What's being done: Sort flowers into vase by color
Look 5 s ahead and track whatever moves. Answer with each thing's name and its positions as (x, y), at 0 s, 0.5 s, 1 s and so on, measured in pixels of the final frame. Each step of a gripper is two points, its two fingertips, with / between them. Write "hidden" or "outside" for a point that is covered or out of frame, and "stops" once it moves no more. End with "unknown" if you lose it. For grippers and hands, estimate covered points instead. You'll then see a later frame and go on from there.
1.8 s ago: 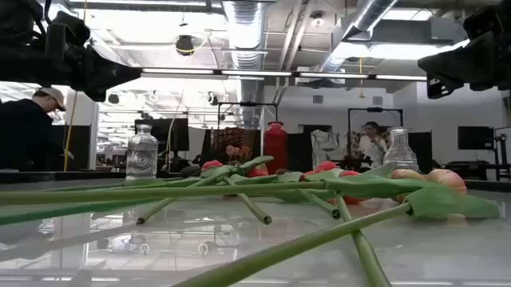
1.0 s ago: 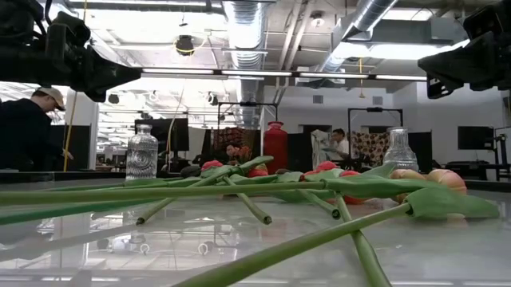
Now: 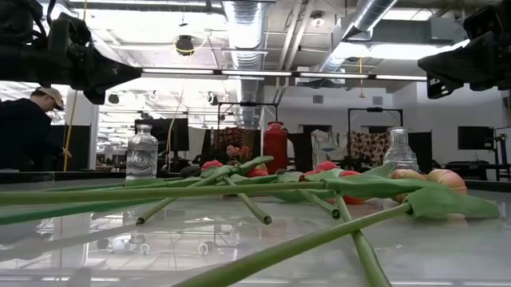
black tulip: (152, 182) (152, 182) (152, 182) (152, 182) (152, 182) (152, 182) (156, 179) (160, 177) (161, 145) (159, 94) (158, 42)
robot's left gripper: (140, 76)/(140, 76) (141, 61)/(141, 57) (157, 79)/(158, 70) (158, 121)/(160, 116) (152, 153)/(153, 147) (152, 181)/(155, 176) (155, 190)/(158, 186) (160, 185)/(160, 185) (176, 140)/(176, 140) (184, 63)/(184, 63) (163, 26)/(163, 26)

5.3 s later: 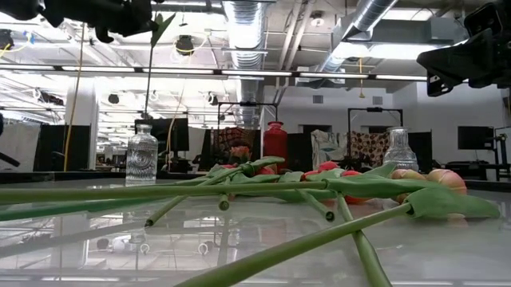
black tulip: (155, 43) (152, 49) (160, 61) (154, 79) (148, 97) (149, 102) stops
robot's left gripper: (158, 28)/(158, 28) (157, 34)/(157, 34) (165, 49)/(165, 49) (161, 62)/(161, 62) (147, 68)/(152, 68) (133, 68)/(141, 67) (157, 63)/(159, 53) (184, 79)/(185, 65) (214, 104)/(217, 87) (246, 142)/(255, 128) (240, 167)/(254, 156)

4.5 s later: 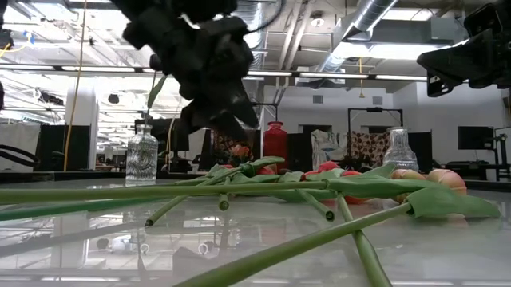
yellow-pink tulip: (221, 177) (222, 177) (224, 172) (233, 152) (242, 132) (251, 111) (259, 84) (267, 58) (274, 42) (278, 46) (279, 56)
red tulip: (224, 180) (223, 180) (221, 180) (215, 181) (208, 181) (204, 182) stops
robot's left gripper: (246, 142)/(255, 128) (240, 167)/(254, 156) (236, 178)/(250, 170) (240, 174)/(247, 170) (247, 164)/(247, 163) (286, 84)/(286, 83) (293, 26)/(293, 26) (278, 29)/(278, 28) (276, 36)/(276, 36) (282, 44)/(282, 44) (281, 52)/(281, 52)

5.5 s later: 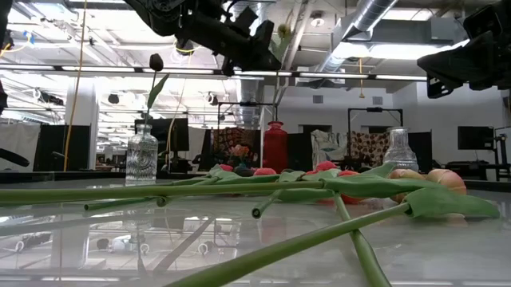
yellow-pink tulip: (279, 73) (284, 97) stops
red tulip: (204, 182) (204, 182) (204, 182) (204, 182) (204, 182) (204, 182) (204, 182) (202, 183) (188, 184) (175, 185) (231, 127)
robot's left gripper: (276, 69)/(280, 68) (251, 83)/(258, 81) (225, 104)/(230, 97) (209, 101)/(219, 89) (206, 119)/(220, 104) (206, 138)/(221, 123) (212, 174)/(229, 159) (210, 184)/(227, 171) (212, 182)/(221, 176) (222, 174)/(222, 173) (259, 114)/(260, 113)
robot's right gripper: (420, 65)/(416, 67) (420, 65)/(416, 67) (420, 63)/(416, 66) (420, 63)/(416, 65) (420, 63)/(416, 65) (420, 63)/(416, 66) (420, 64)/(416, 66) (420, 64)/(416, 66) (420, 64)/(416, 67) (420, 64)/(416, 66) (423, 48)/(411, 58)

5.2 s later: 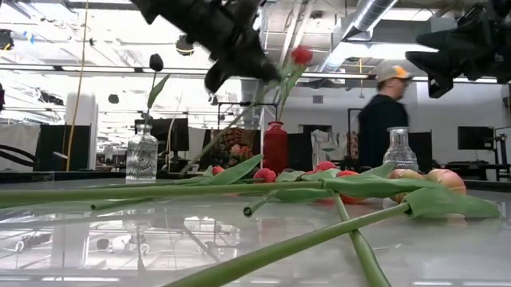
red tulip: (254, 104) (285, 56) (297, 48) (300, 52) (301, 51) (306, 51) (313, 52) (353, 41) (381, 38) (394, 42) (394, 50)
robot's left gripper: (280, 79)/(281, 78) (307, 6)/(307, 5) (312, 6)/(313, 6) (316, 18)/(317, 18) (319, 14)/(319, 14) (316, 18)/(317, 16) (294, 18)/(300, 10) (246, 44)/(248, 40) (234, 82)/(236, 79) stops
robot's right gripper: (417, 41)/(404, 57) (420, 9)/(405, 28) (384, 6)/(375, 23) (342, 7)/(338, 23) outside/(316, 15) (312, 7)/(312, 10) (325, 9)/(325, 12) (364, 0)/(364, 2) (378, 5)/(379, 6) (390, 17)/(392, 18) (384, 31)/(386, 31)

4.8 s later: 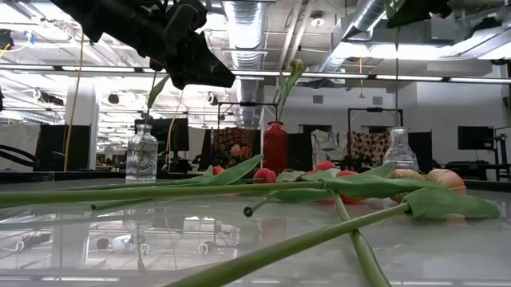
red tulip: (397, 45) (390, 57) (392, 57) (387, 92) (394, 92) (386, 92) stops
orange tulip: (174, 187) (174, 187) (174, 187) (174, 187) (174, 187) (174, 187) (174, 187) (175, 187) (178, 181) (186, 154) (210, 88)
robot's left gripper: (233, 85)/(235, 81) (233, 85)/(235, 81) (233, 85)/(235, 81) (233, 85)/(234, 81) (231, 88)/(234, 82) (204, 121)/(210, 116) (209, 162)/(216, 159) (208, 184)/(214, 182) (211, 183)/(212, 182) (224, 145)/(224, 145) (247, 45)/(247, 45)
robot's right gripper: (388, 24)/(389, 25) (380, 39)/(382, 39) (381, 40)/(386, 40) (405, 68)/(411, 66) (425, 79)/(431, 76) (428, 78)/(435, 83) (425, 67)/(432, 77) (415, 53)/(419, 66) (396, 58)/(398, 72) (372, 36)/(372, 55) (329, 6)/(328, 27)

